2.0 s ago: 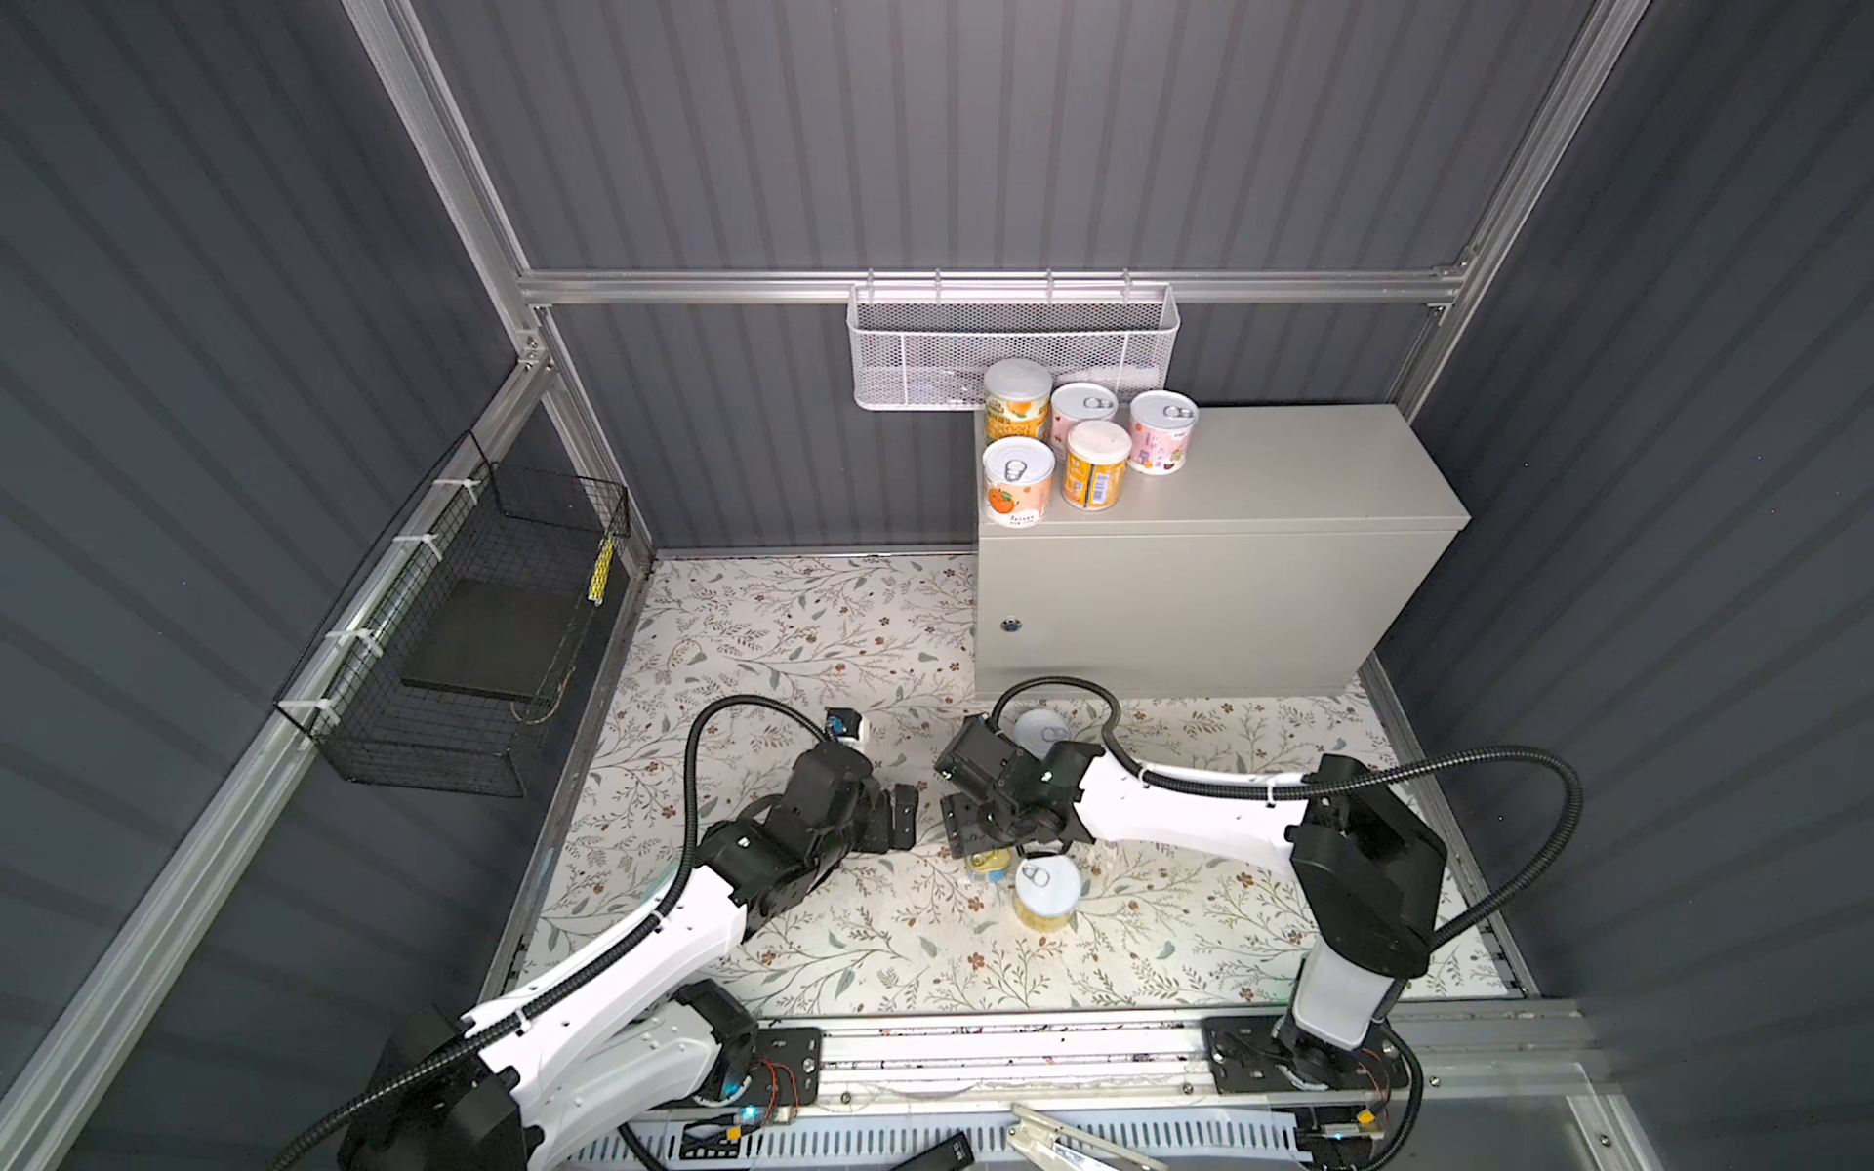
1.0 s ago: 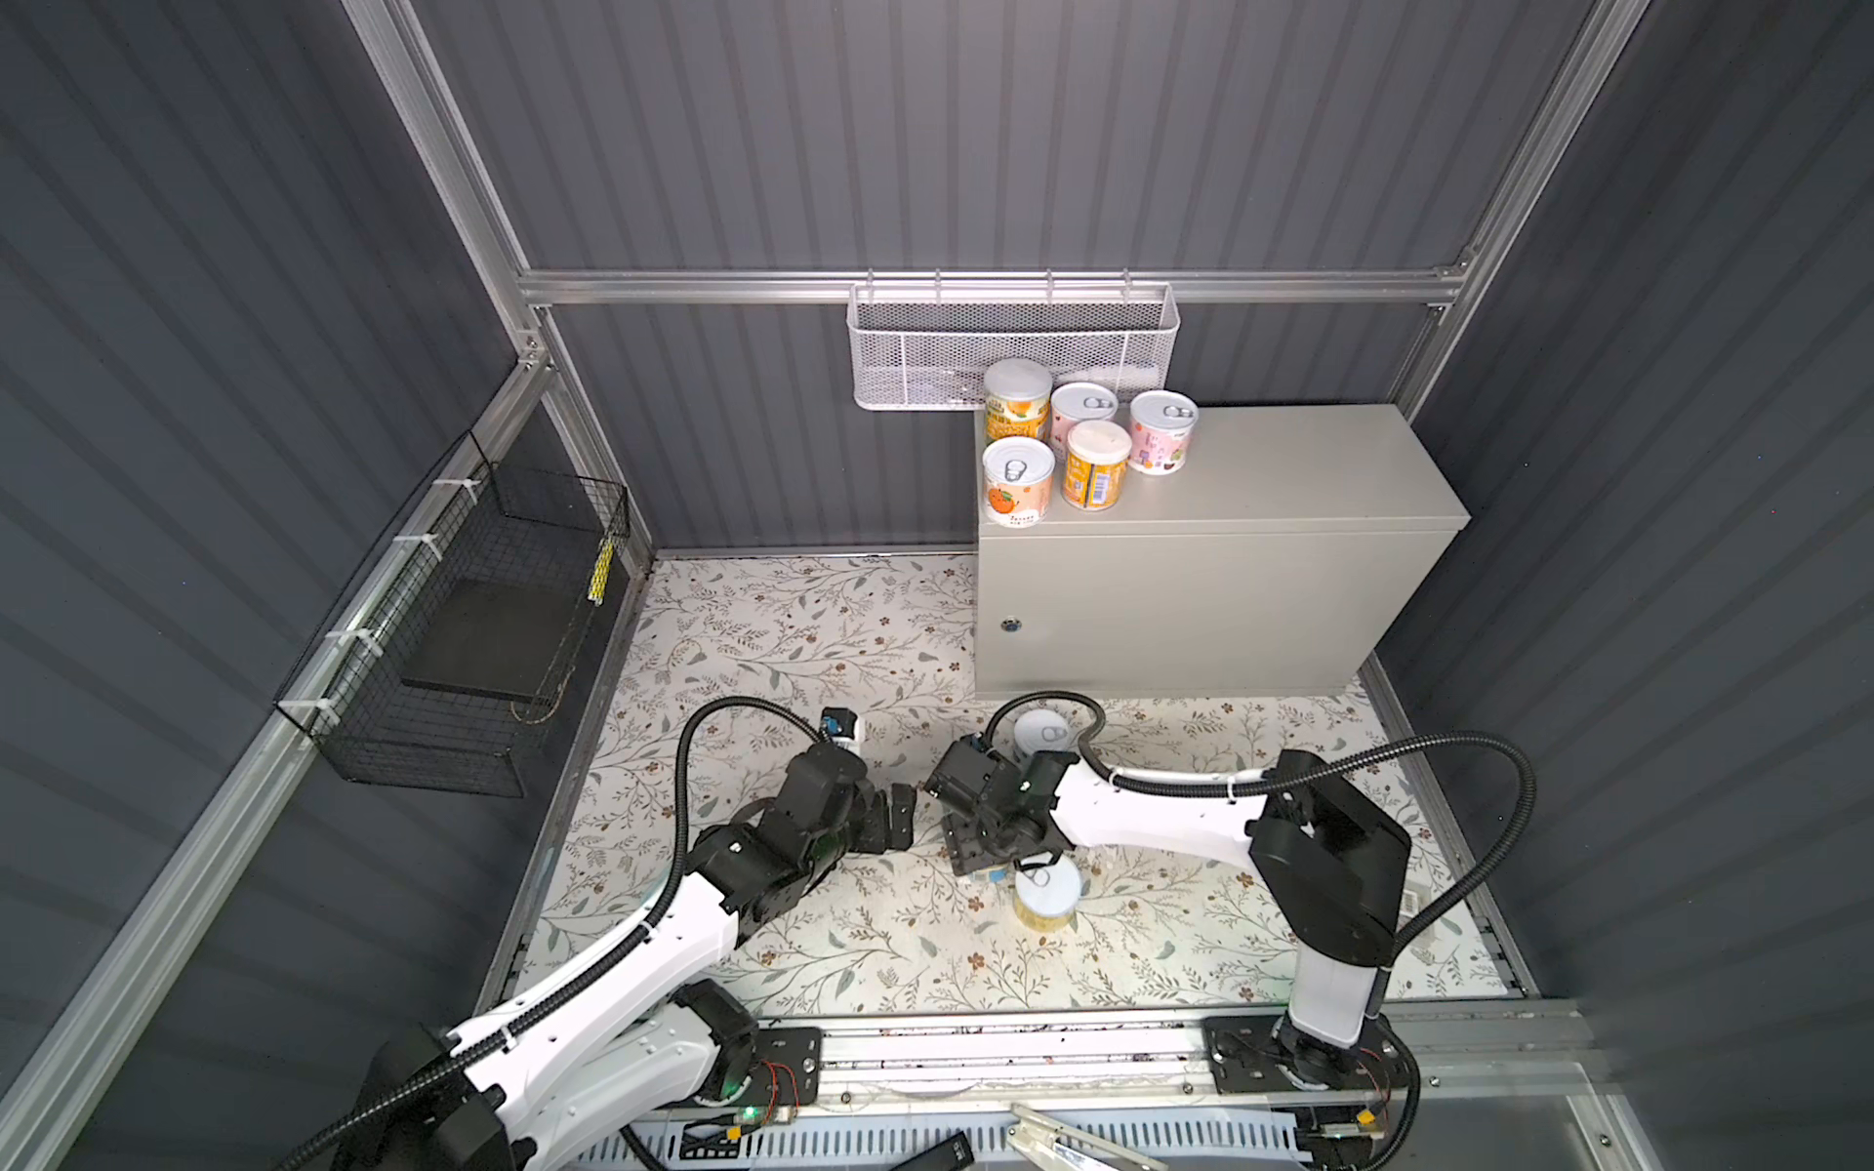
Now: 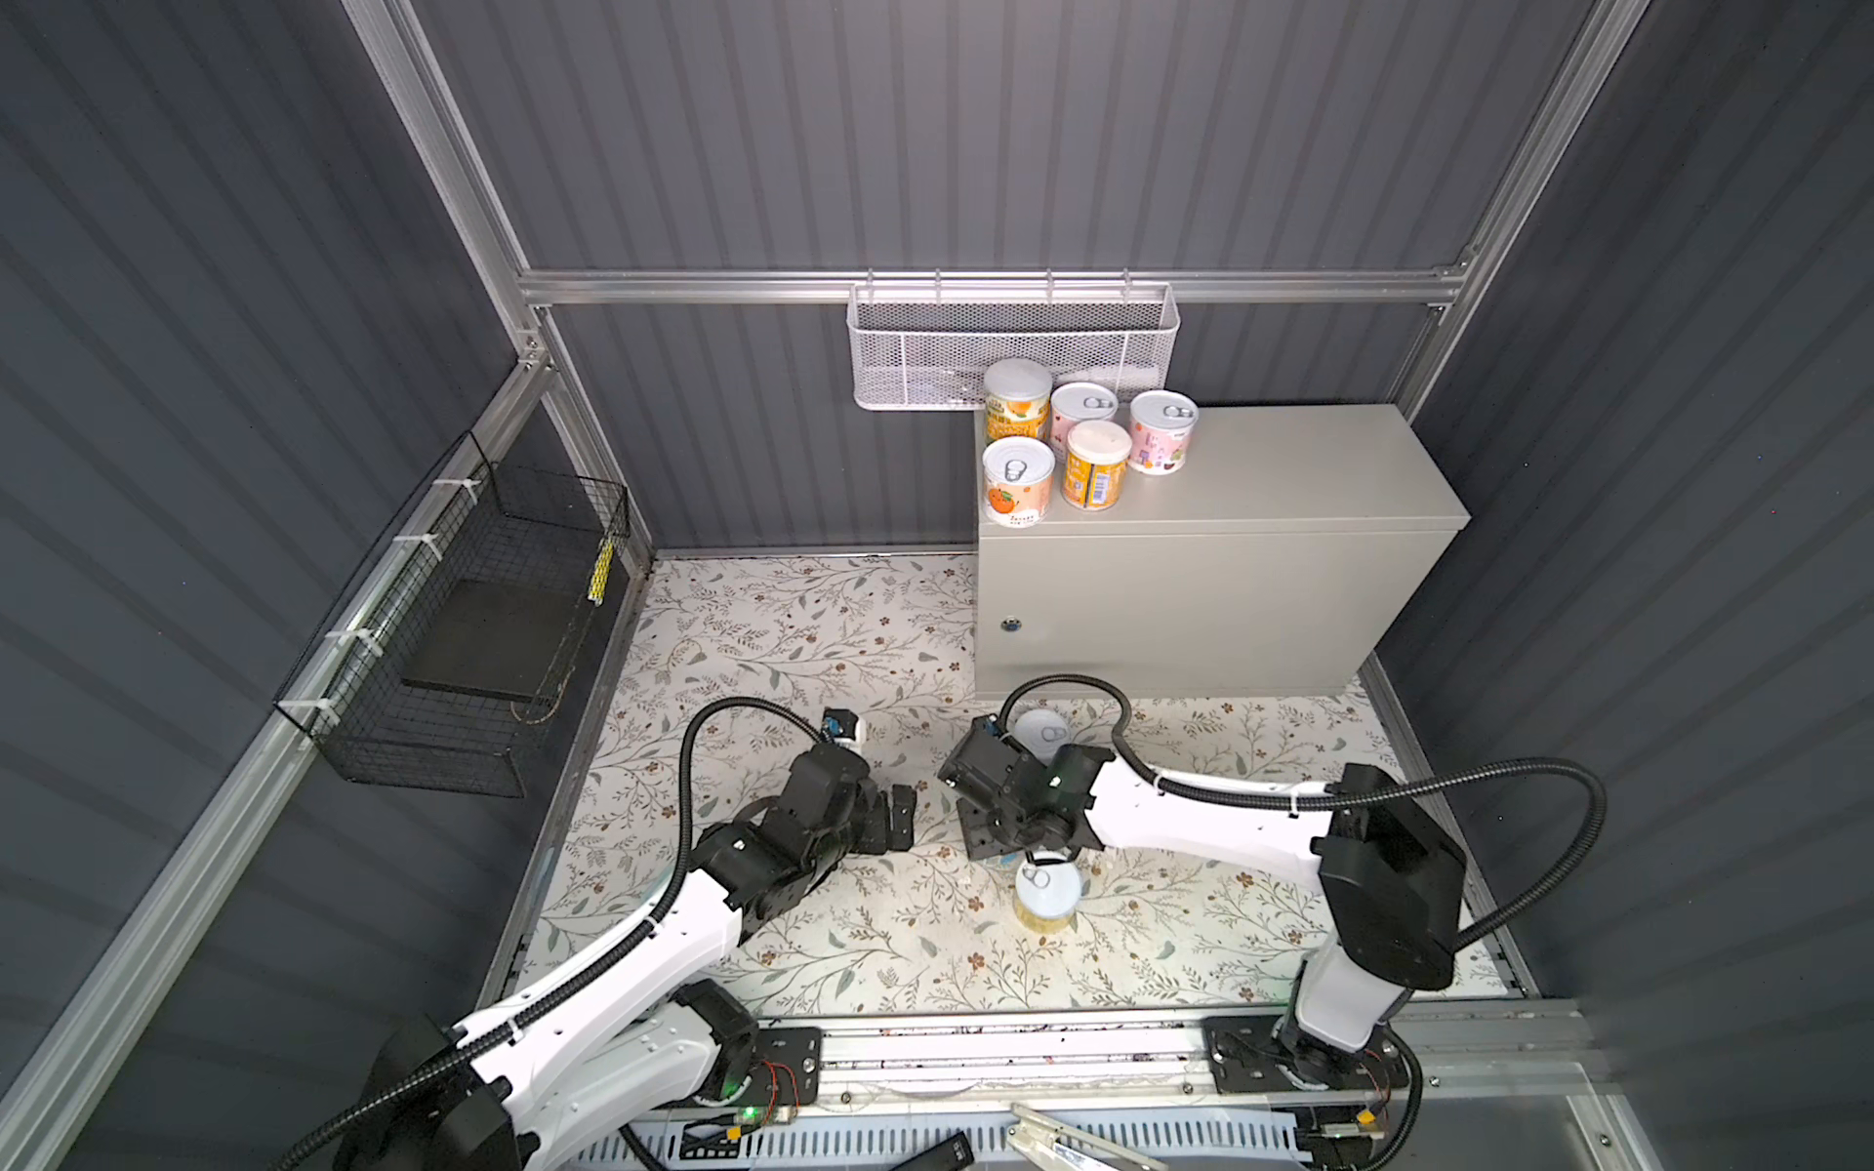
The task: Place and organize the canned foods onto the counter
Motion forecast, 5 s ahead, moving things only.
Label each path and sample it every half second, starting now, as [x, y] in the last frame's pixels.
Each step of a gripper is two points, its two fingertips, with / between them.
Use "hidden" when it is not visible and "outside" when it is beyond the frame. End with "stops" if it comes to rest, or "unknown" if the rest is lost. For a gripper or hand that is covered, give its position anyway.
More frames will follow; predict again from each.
blue rectangular tin with gold lid: [995, 834] [1016, 790] [1112, 723] [1208, 655] [1208, 538] [1182, 477] [1174, 467] [1169, 465] [1165, 464] [1169, 468] [1175, 478]
robot's right gripper: [965, 825]/[1004, 815] [992, 791]/[1033, 784] [1116, 737]/[1160, 738] [1184, 670]/[1233, 670] [1169, 549]/[1218, 549] [1144, 468]/[1192, 467] [1148, 471]/[1196, 470] [1142, 473]/[1188, 468] [1139, 469]/[1184, 463] [1142, 472]/[1187, 462] [1147, 489]/[1191, 479]

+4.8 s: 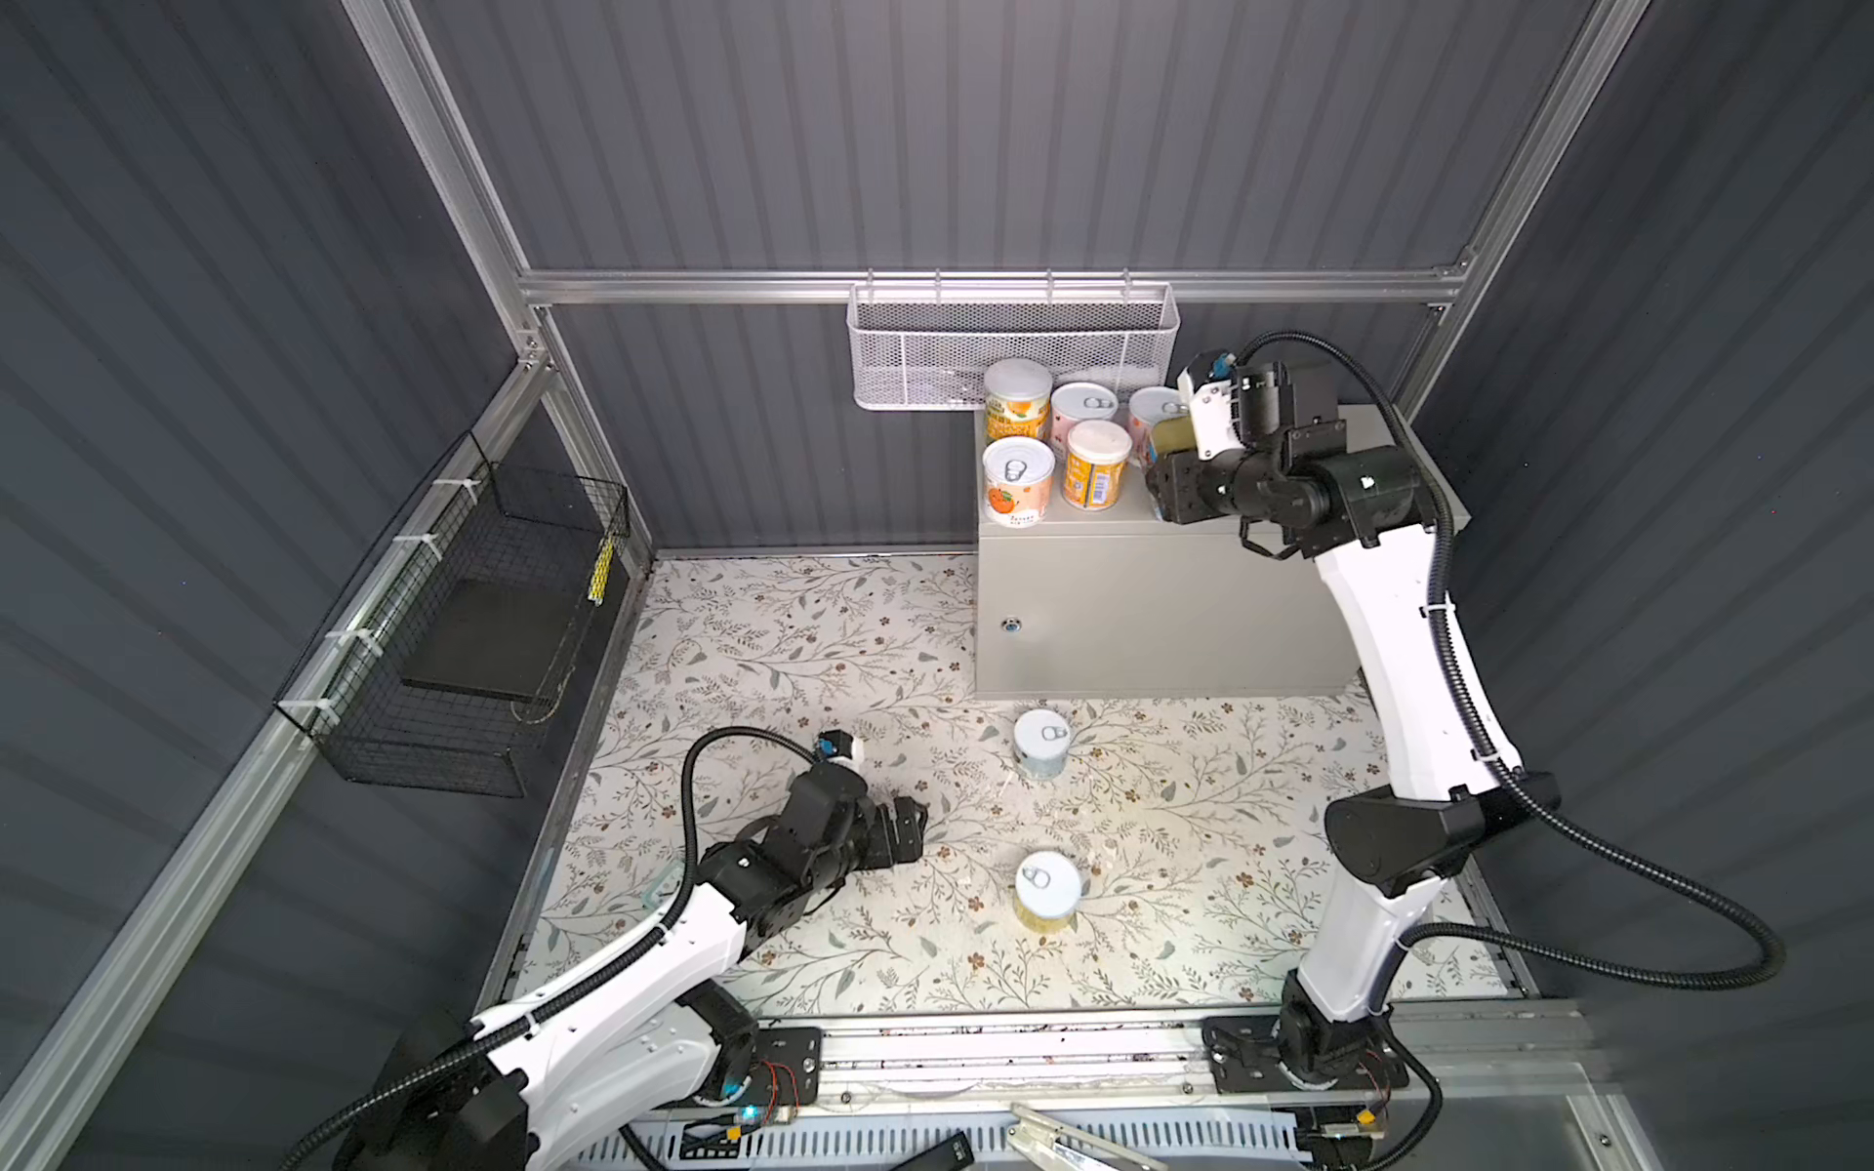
robot's left gripper: [856, 820]/[924, 813] [860, 819]/[928, 811] [862, 819]/[930, 812] [868, 825]/[935, 815] [871, 830]/[937, 820] [886, 831]/[953, 828] [907, 808]/[974, 814] [946, 826]/[1017, 848] [974, 835]/[1046, 867] [1020, 842]/[1091, 882] [1029, 832]/[1100, 873]
robot's right gripper: [1146, 478]/[1191, 468] [1147, 498]/[1191, 487] [1135, 483]/[1182, 473] [1135, 483]/[1176, 473] [1126, 473]/[1182, 459] [1144, 481]/[1227, 455] [1194, 562]/[1282, 547] [1211, 743]/[1285, 739] [1183, 806]/[1242, 807] stops

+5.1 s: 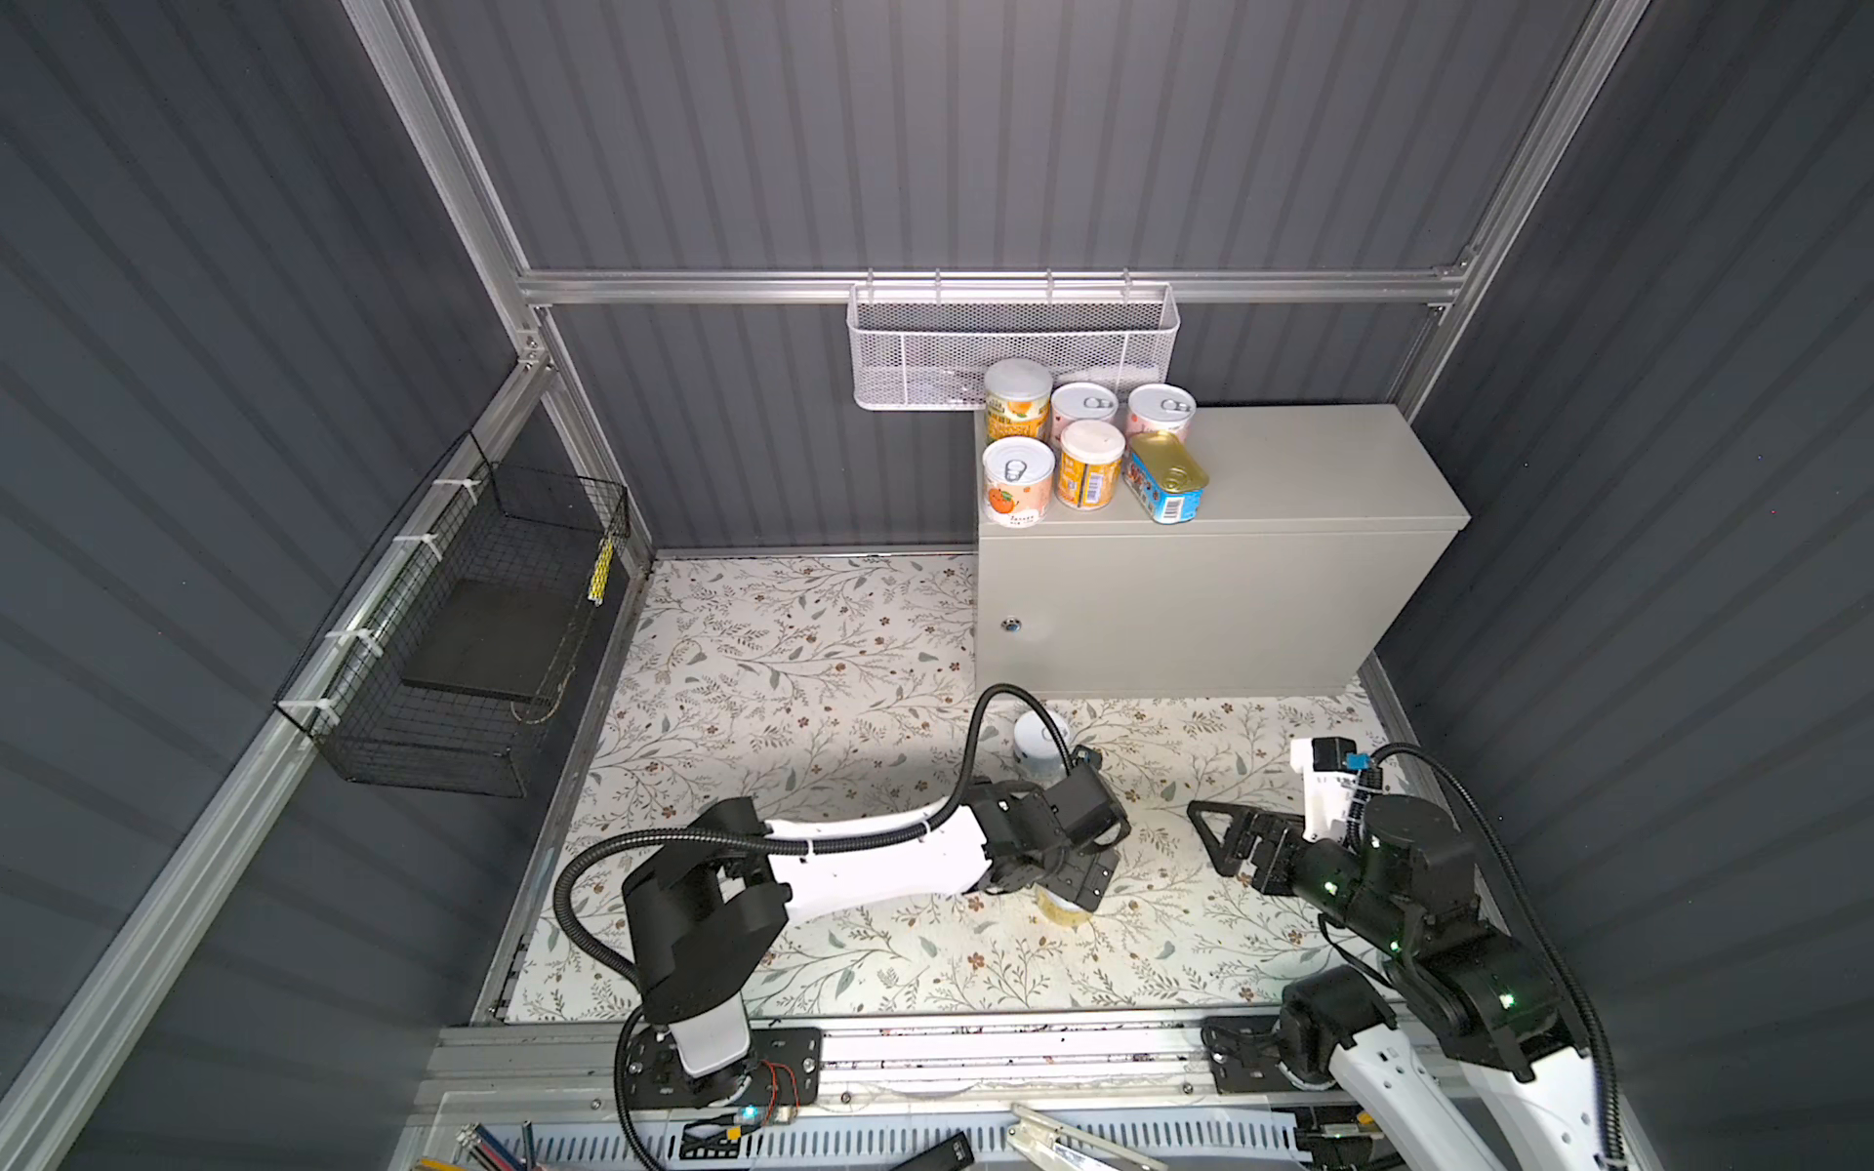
yellow can: [1066, 890] [1066, 890] [1045, 865] [1018, 835] [985, 795] [988, 782] [1001, 783] [1007, 785] [1007, 785] [1018, 786] [1055, 779]
robot's left gripper: [1028, 832]/[1099, 873] [1038, 850]/[1107, 893] [1034, 835]/[1086, 862] [1003, 810]/[1056, 823] [957, 764]/[1009, 771] [971, 755]/[1022, 762] [984, 761]/[1033, 767] [991, 762]/[1038, 767] [997, 764]/[1043, 766] [1000, 759]/[1056, 758] [1007, 756]/[1065, 754]
robot's right gripper: [1190, 806]/[1249, 811] [1190, 804]/[1248, 811] [1189, 805]/[1247, 812] [1168, 800]/[1226, 804] [1097, 795]/[1162, 770] [1028, 804]/[1087, 762] [998, 798]/[1050, 757] [982, 793]/[1033, 749] [975, 790]/[1019, 751] [983, 787]/[1027, 749] [1010, 791]/[1054, 756]

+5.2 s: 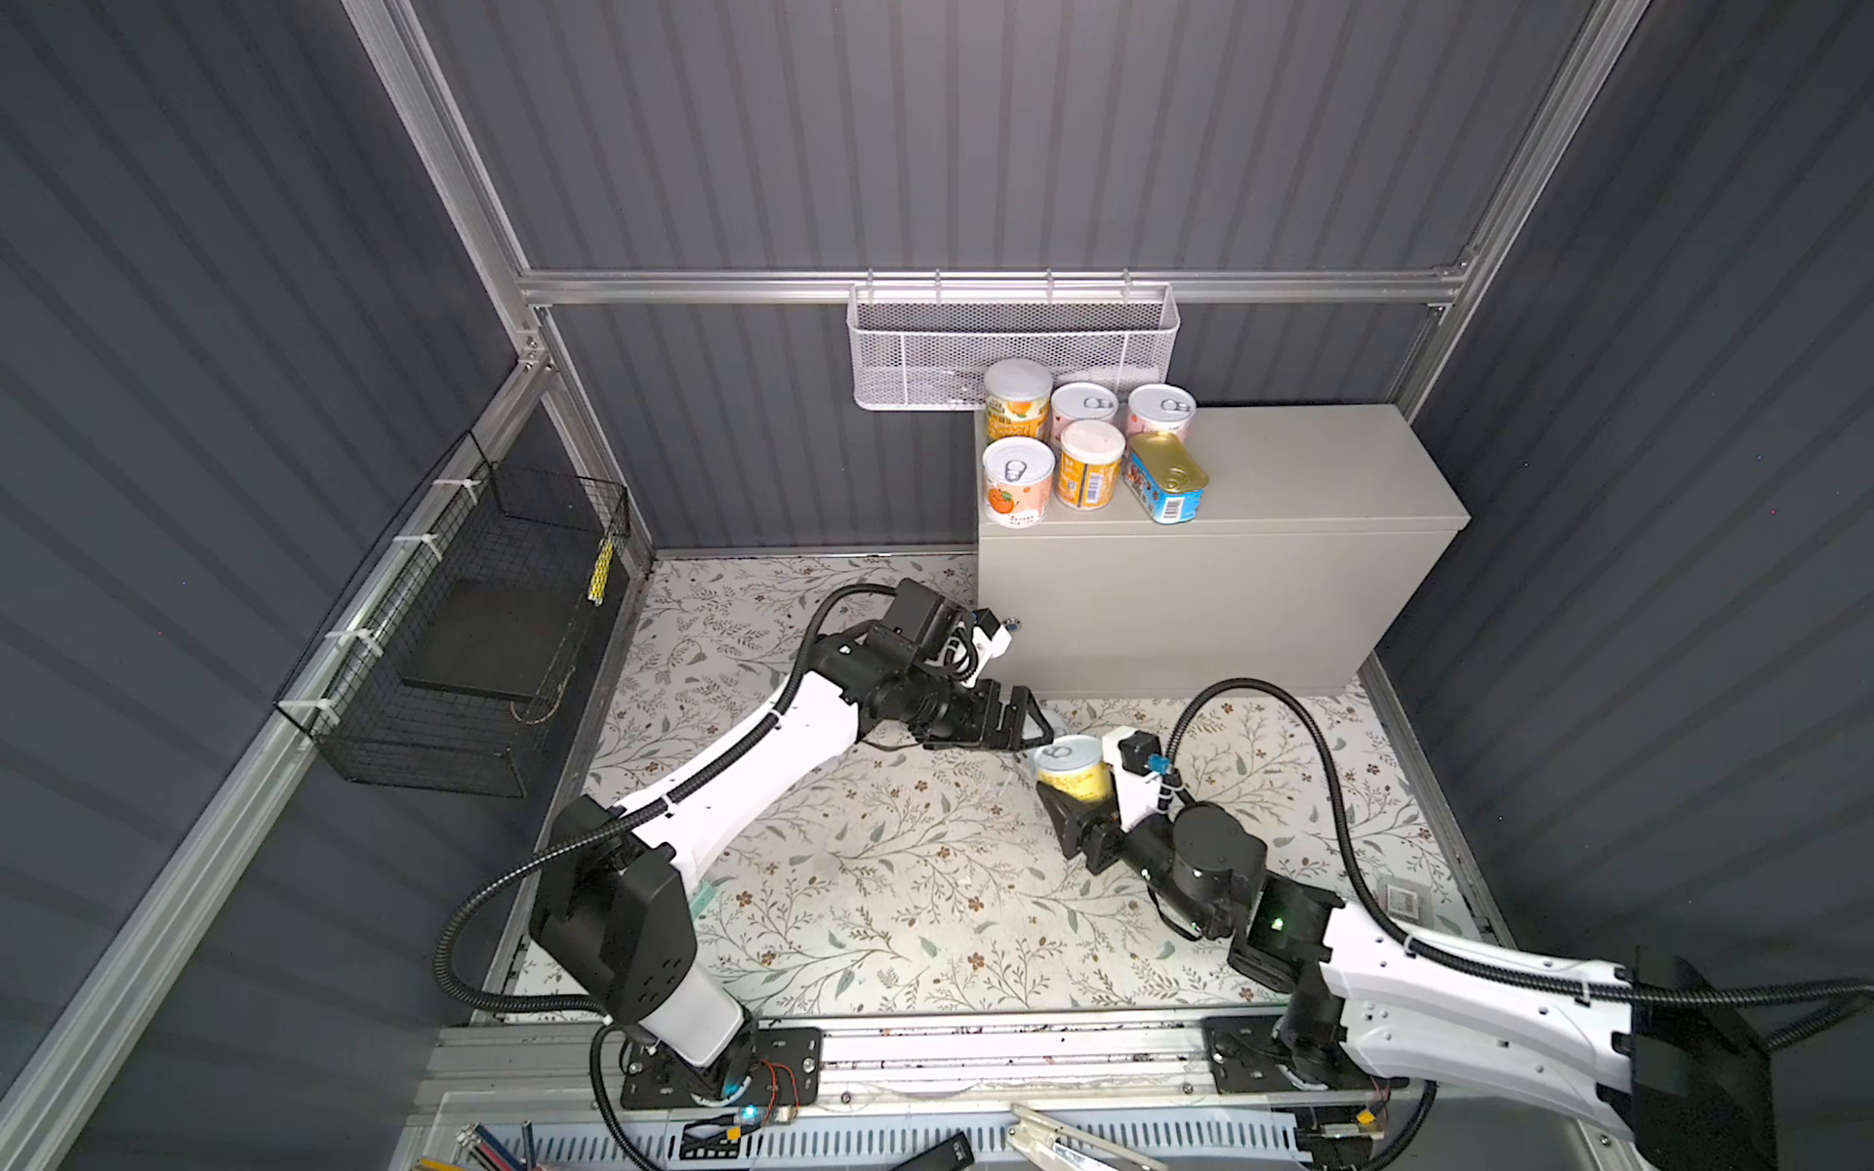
yellow can: [1075, 773] [1133, 764] [1196, 694] [1295, 519] [1259, 441] [1257, 423] [1235, 428] stops
robot's left gripper: [990, 737]/[1051, 739] [942, 682]/[1012, 692] [913, 703]/[985, 714] [915, 690]/[987, 701] [902, 688]/[975, 698] [906, 697]/[977, 705] [907, 709]/[979, 716] [929, 718]/[997, 725] [973, 740]/[1038, 749] [996, 736]/[1061, 746] [1019, 731]/[1082, 743]
robot's right gripper: [1041, 781]/[1087, 753] [1099, 767]/[1148, 747] [1158, 701]/[1216, 682] [1237, 523]/[1313, 505] [1211, 433]/[1277, 425] [1230, 399]/[1289, 399] [1200, 409]/[1256, 411] [1231, 427]/[1306, 429] [1269, 595]/[1341, 598] [1219, 729]/[1264, 723] [1207, 757]/[1254, 756]

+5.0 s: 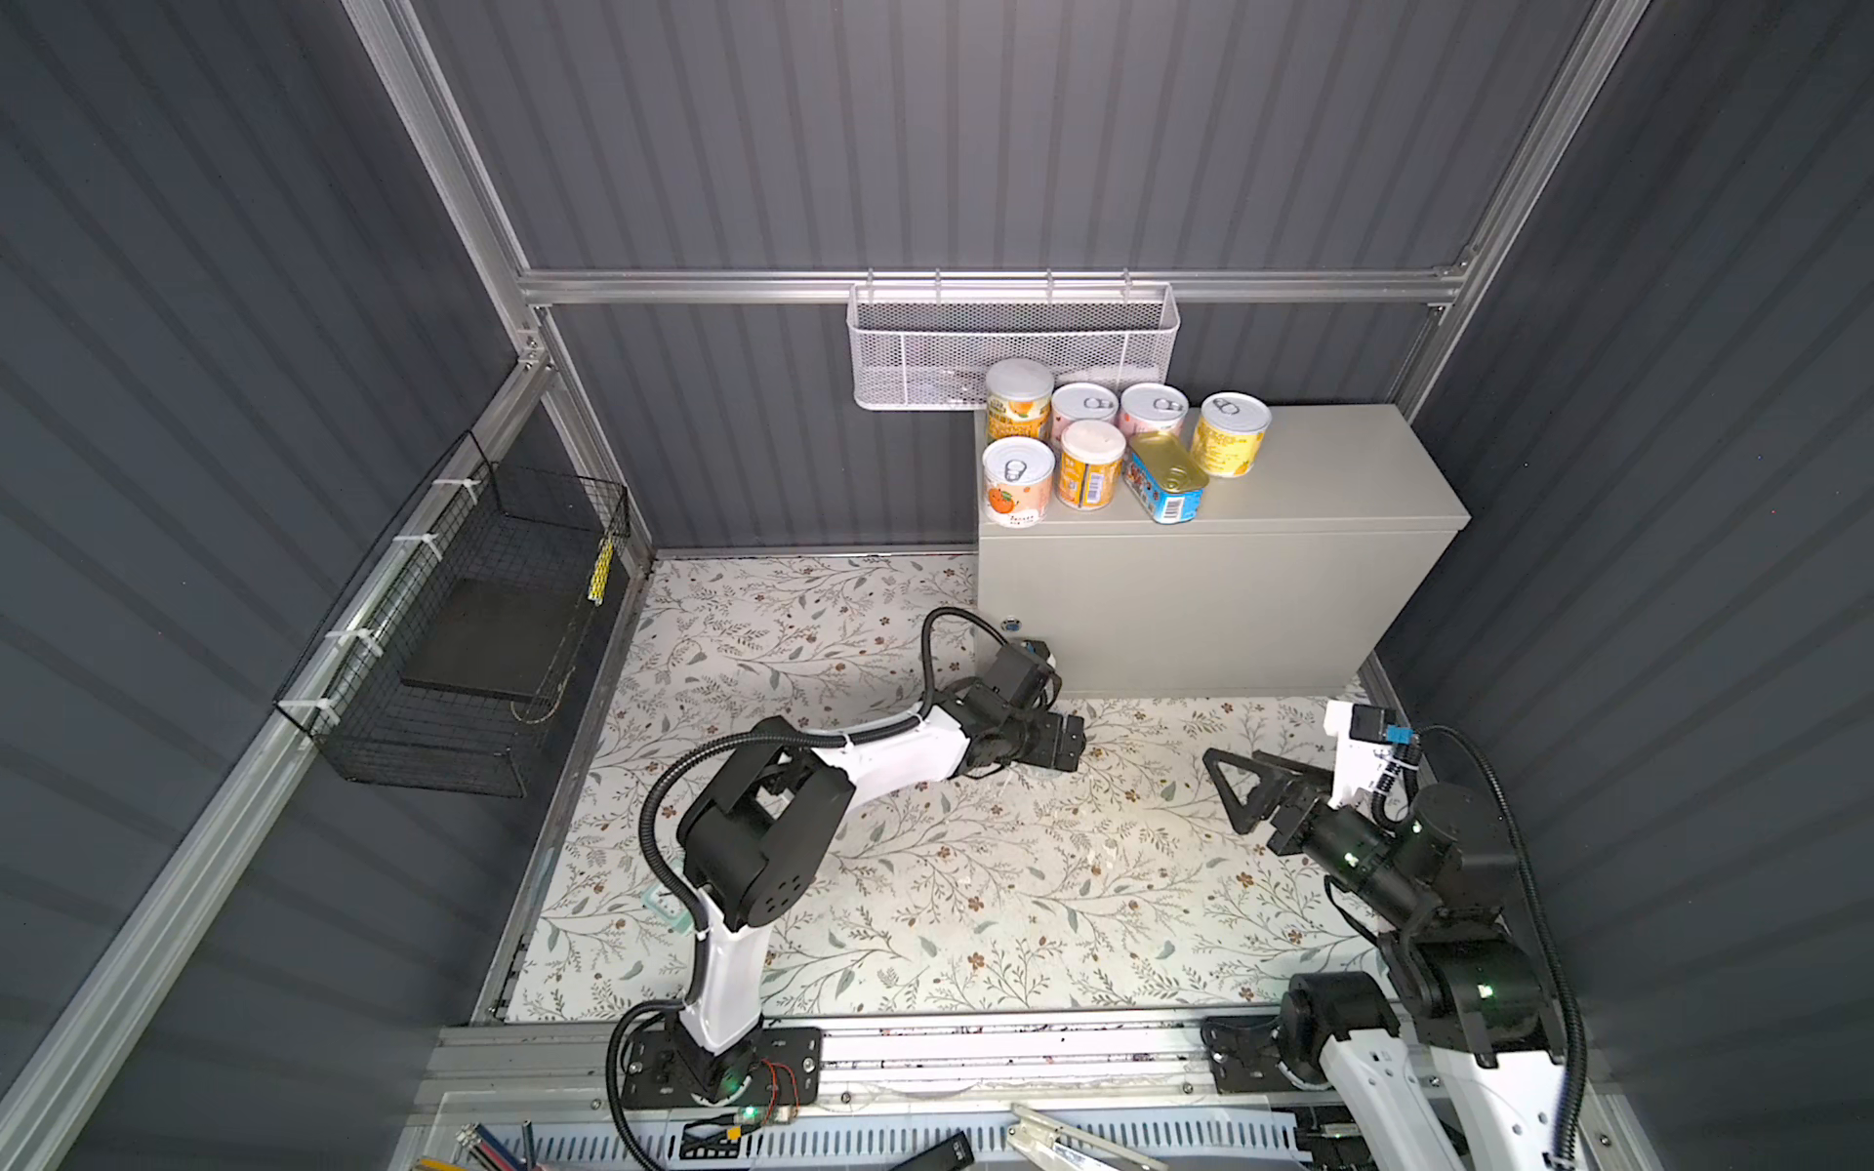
pale blue can: hidden [1043, 744] [1031, 761] [1034, 754] [1057, 762] [1057, 771] [1057, 774] [1064, 774] [1096, 766] [1153, 716] [1218, 591]
robot's left gripper: [1019, 731]/[1082, 743] [1026, 719]/[1076, 730] [1010, 735]/[1060, 748] [1021, 723]/[1070, 732] [1042, 731]/[1087, 738] [1042, 759]/[1085, 762] [1048, 752]/[1089, 755] [1045, 752]/[1091, 753] [1003, 721]/[1061, 717] [934, 705]/[1000, 706] [920, 732]/[986, 732]
robot's right gripper: [1207, 757]/[1254, 756] [1206, 760]/[1257, 764] [1154, 776]/[1220, 772] [1085, 798]/[1145, 771] [1037, 788]/[1094, 753] [1038, 780]/[1090, 746] [1026, 785]/[1078, 749] [1031, 781]/[1078, 750] [1054, 786]/[1101, 757] [1119, 731]/[1175, 708] [1190, 587]/[1257, 565]

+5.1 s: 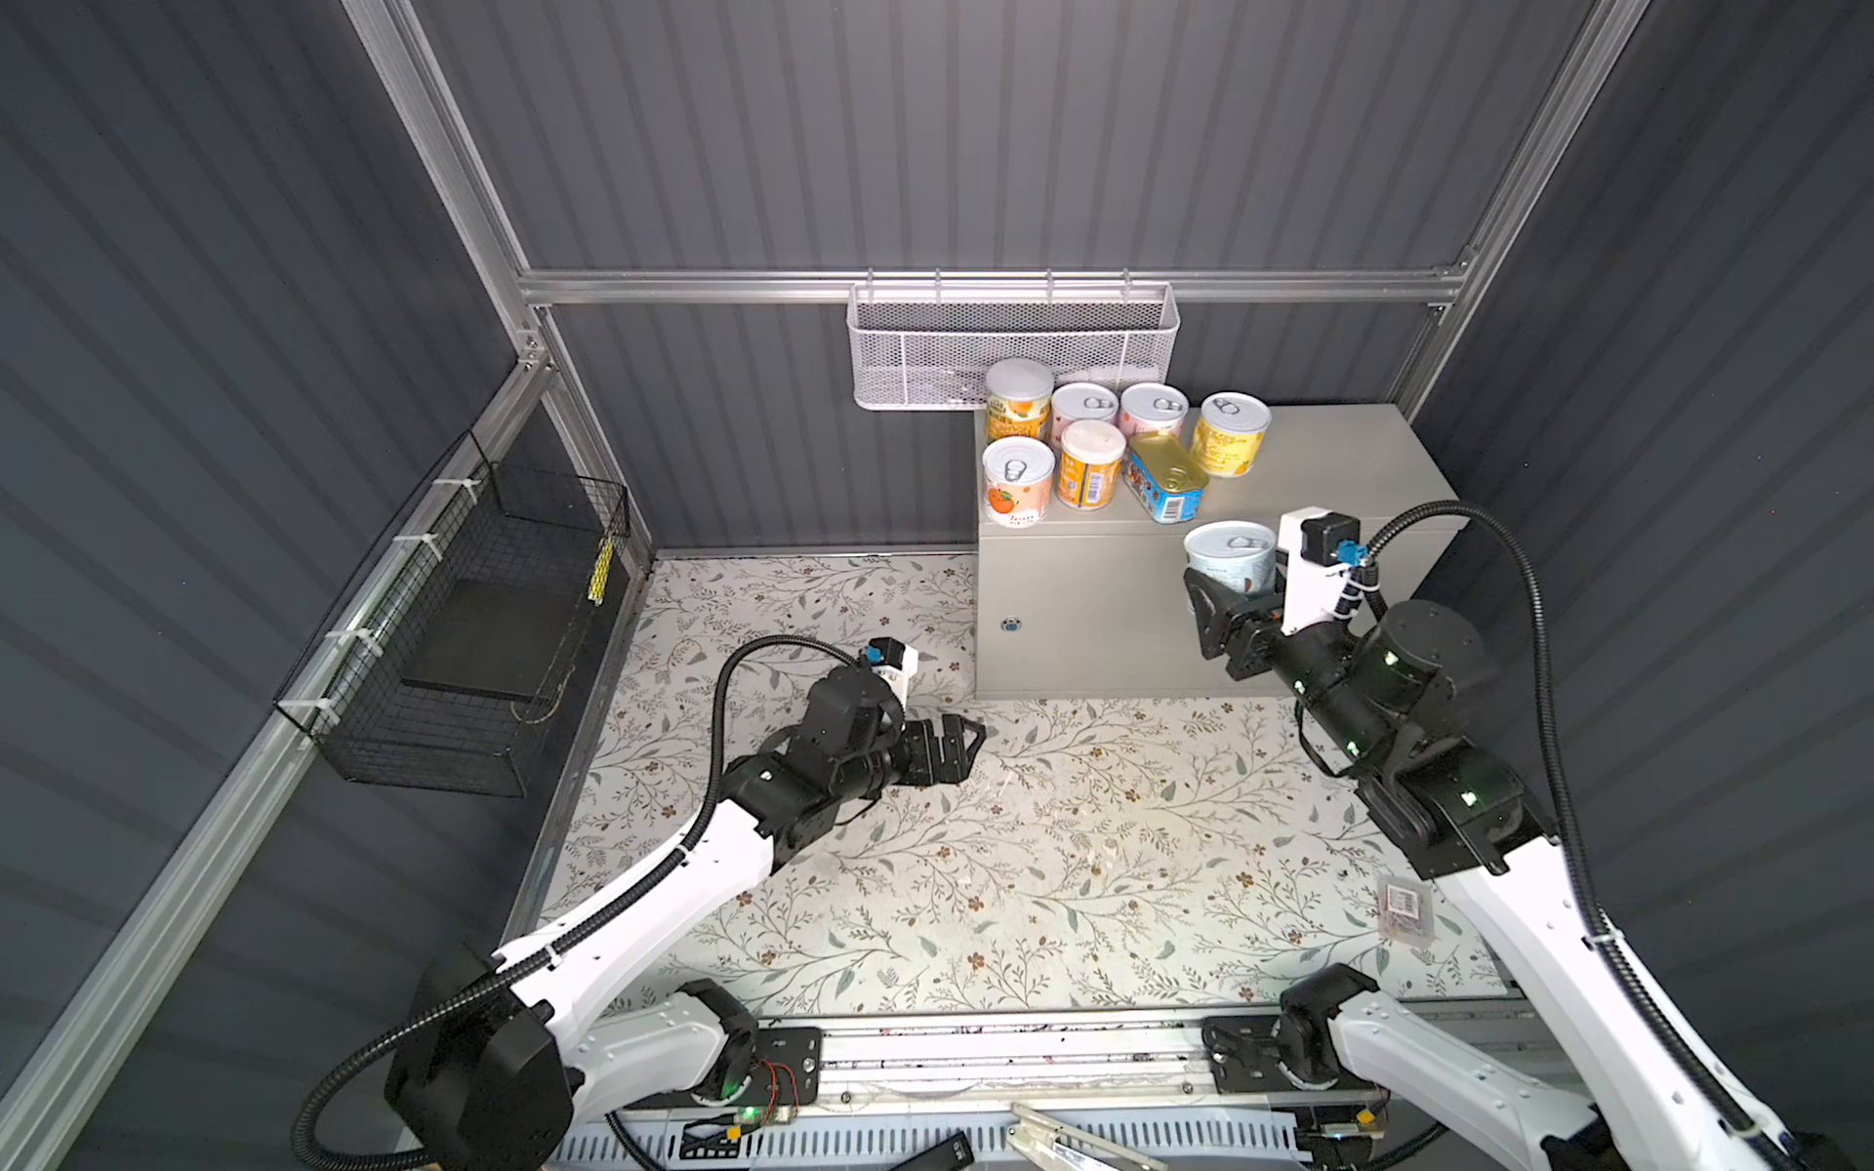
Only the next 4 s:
pale blue can: [1230, 565] [1294, 480] [1276, 458] [1261, 462] stops
robot's left gripper: [917, 733]/[984, 733] [904, 727]/[974, 730] [898, 724]/[968, 728] [900, 731]/[970, 735] [904, 711]/[975, 713] [855, 691]/[927, 686] [728, 719]/[801, 703] stops
robot's right gripper: [1190, 575]/[1257, 553] [1252, 484]/[1319, 474] [1234, 455]/[1290, 453] [1220, 449]/[1293, 444] [1263, 481]/[1347, 480] [1323, 622]/[1412, 643] [1314, 679]/[1393, 712] [1294, 697]/[1366, 730] [1270, 690]/[1342, 714]

